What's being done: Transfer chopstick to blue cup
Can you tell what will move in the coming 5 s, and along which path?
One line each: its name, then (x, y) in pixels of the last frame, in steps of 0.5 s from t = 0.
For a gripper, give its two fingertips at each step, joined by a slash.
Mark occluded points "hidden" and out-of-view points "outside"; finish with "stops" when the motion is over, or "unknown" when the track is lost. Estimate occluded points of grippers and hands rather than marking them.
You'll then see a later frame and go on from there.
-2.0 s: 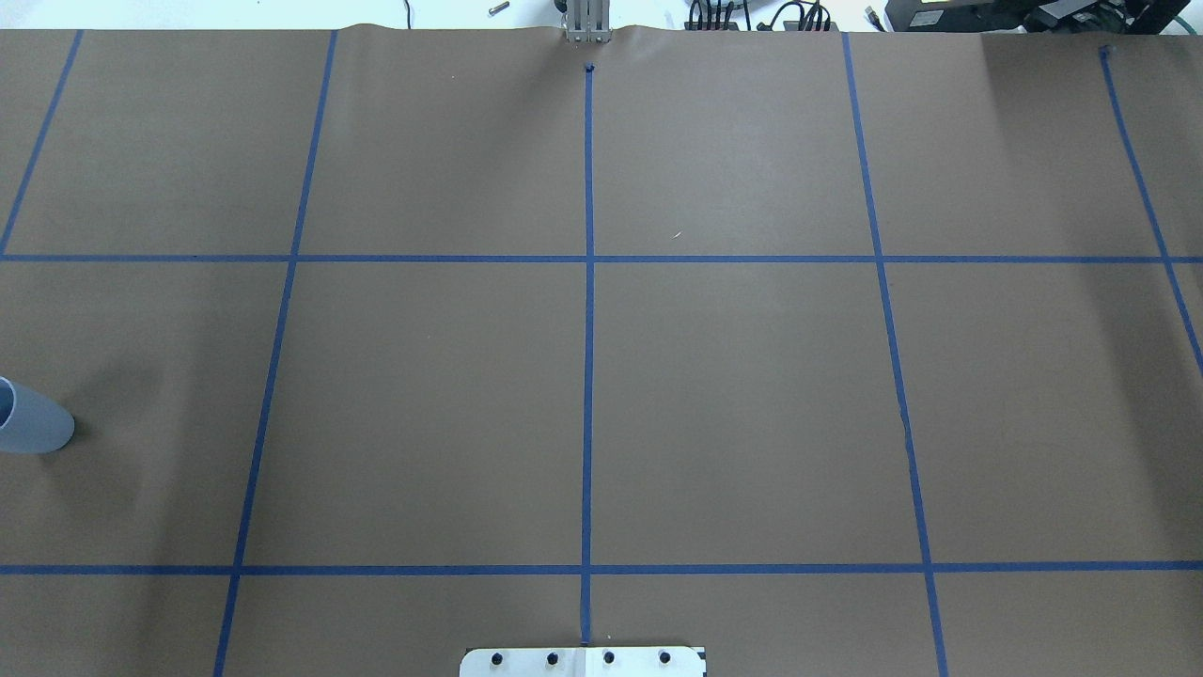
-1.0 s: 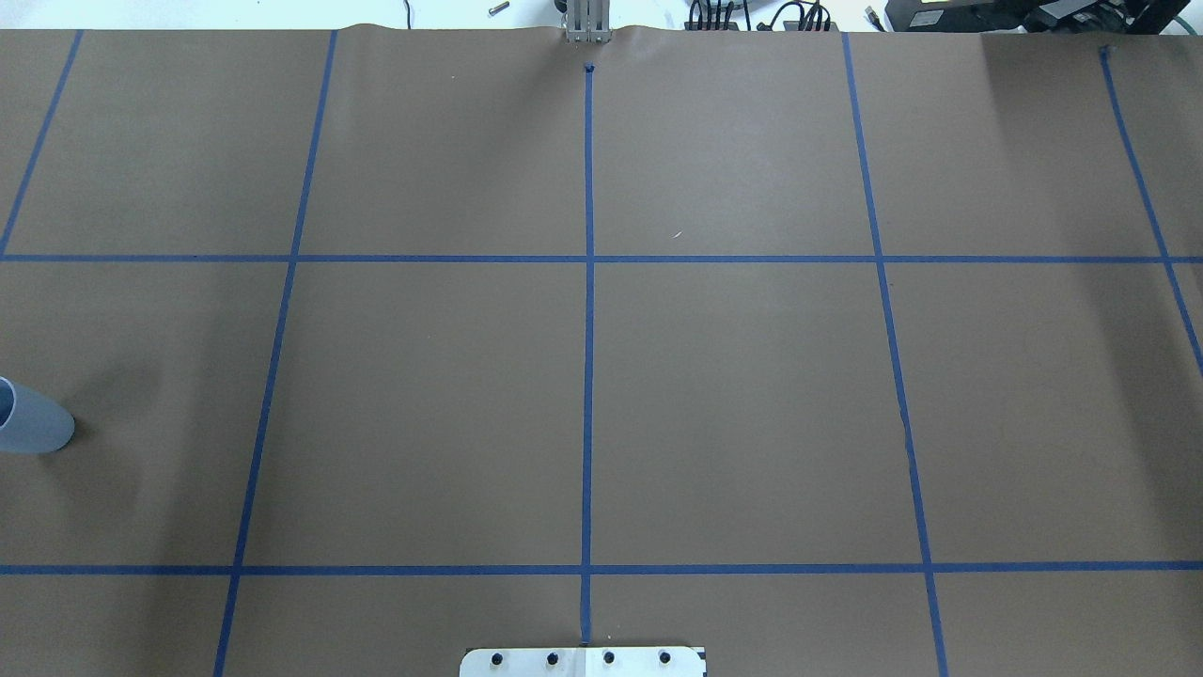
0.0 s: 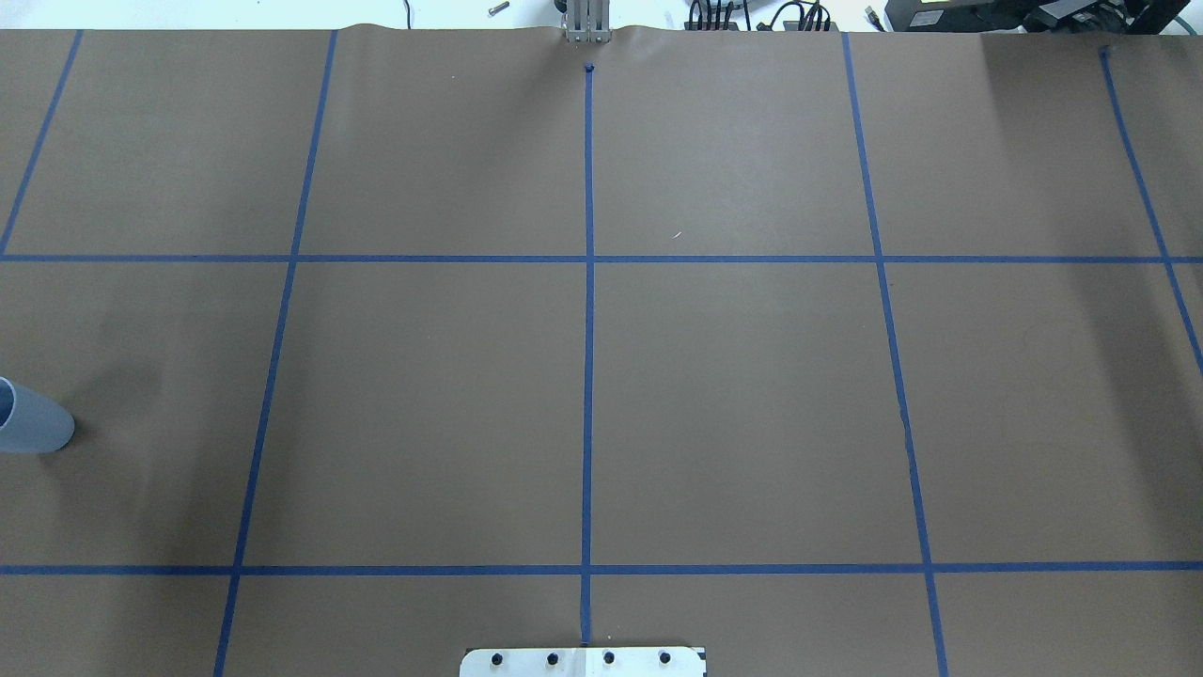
blue cup: (26, 416) (26, 416) (26, 416) (26, 416) (28, 414) (53, 385) (196, 253) (400, 179) (525, 235) (585, 276) (590, 284)
robot's left gripper: outside outside outside outside outside (4, 397)/(7, 396) (144, 258)/(147, 257) (355, 185)/(358, 183) (528, 242)/(531, 241) (554, 286)/(558, 285) (561, 290)/(569, 287)

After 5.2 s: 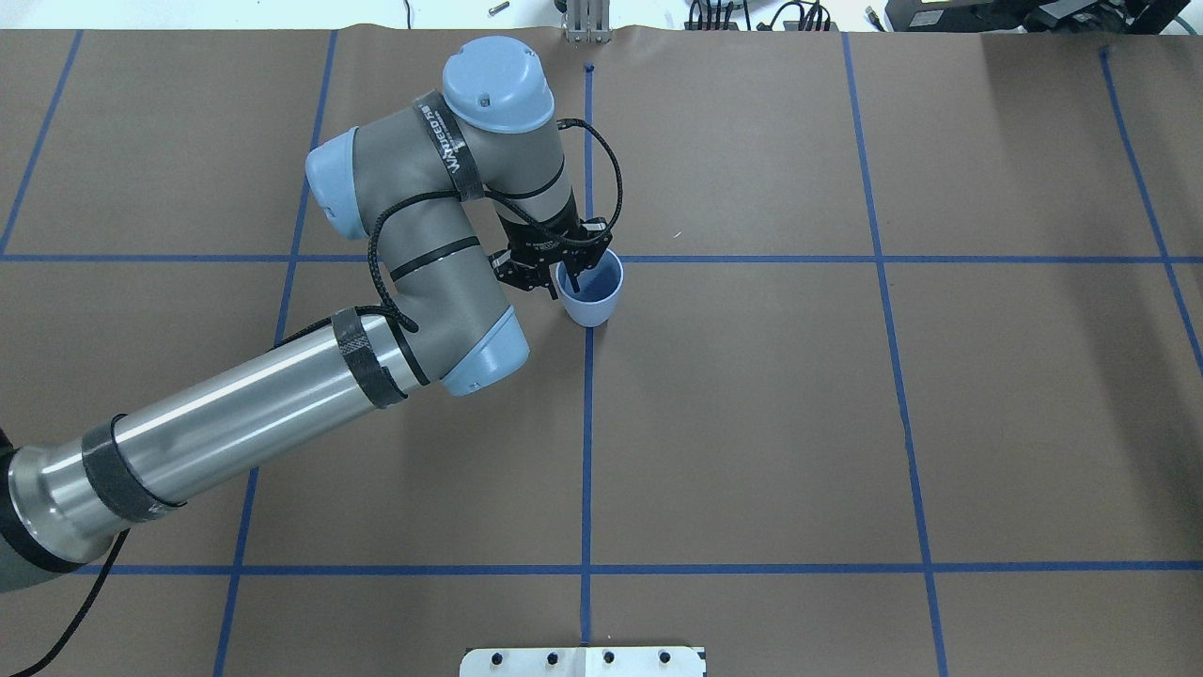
robot's left gripper: (545, 281)/(581, 268) (469, 251)/(540, 223) (393, 226)/(467, 202) (386, 224)/(461, 201) (342, 238)/(418, 214) (326, 239)/(402, 214) stops

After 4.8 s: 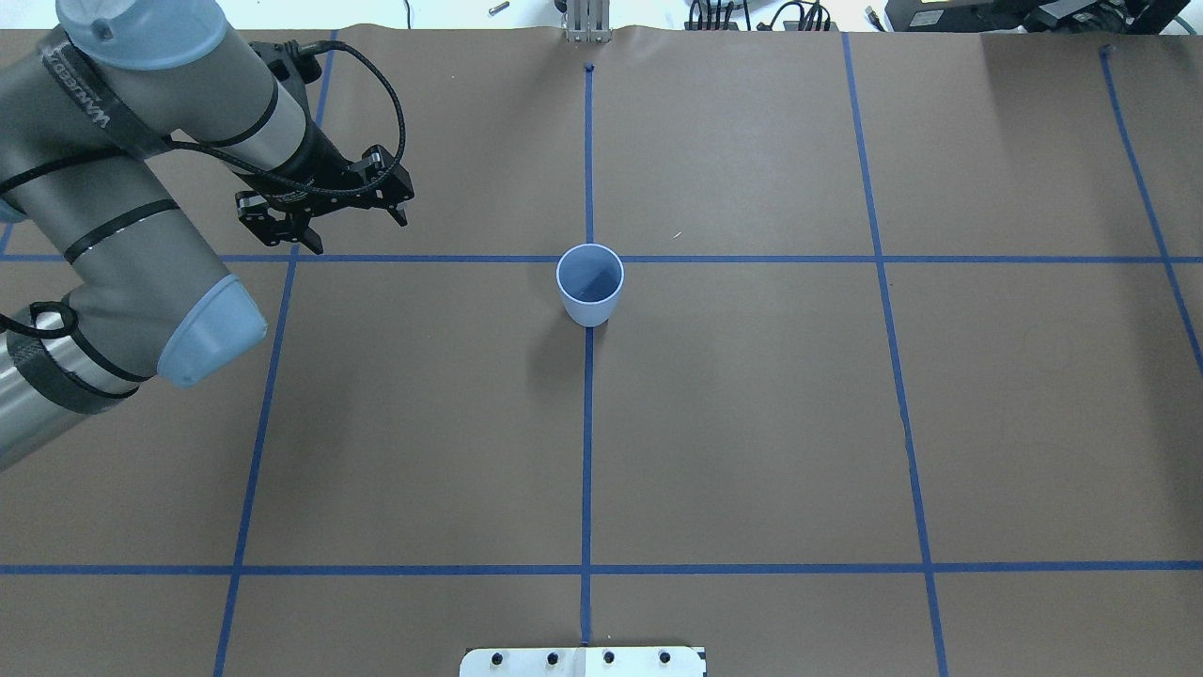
pink chopstick: hidden hidden (1056, 65) (807, 101) (628, 143) (610, 179) (611, 214) (598, 240) (590, 236) stops
robot's left gripper: (324, 245)/(401, 219) (318, 237)/(394, 211) (165, 129)/(249, 117) outside/(14, 51) outside outside outside outside outside outside outside
robot's right gripper: outside outside outside outside (638, 57)/(647, 58) (622, 110)/(630, 110) (610, 158)/(618, 158) (597, 187)/(615, 184) (630, 188)/(707, 177) (900, 156)/(973, 138) outside

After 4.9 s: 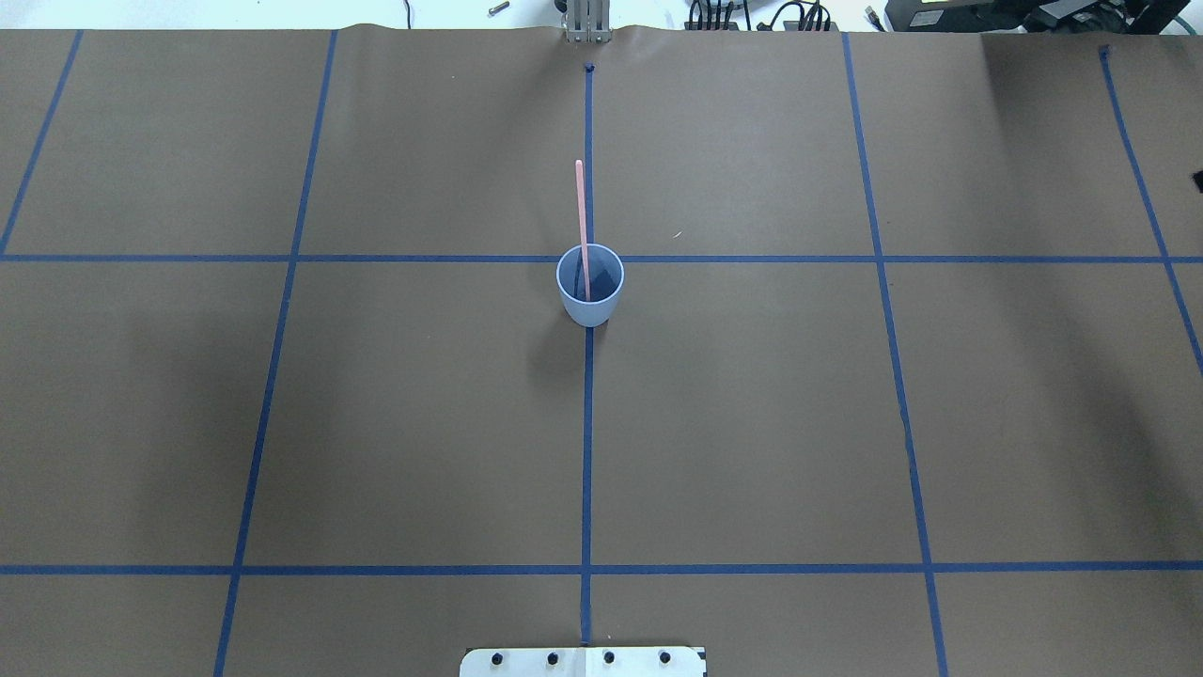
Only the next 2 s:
robot's right gripper: (1201, 182)/outside outside outside outside outside

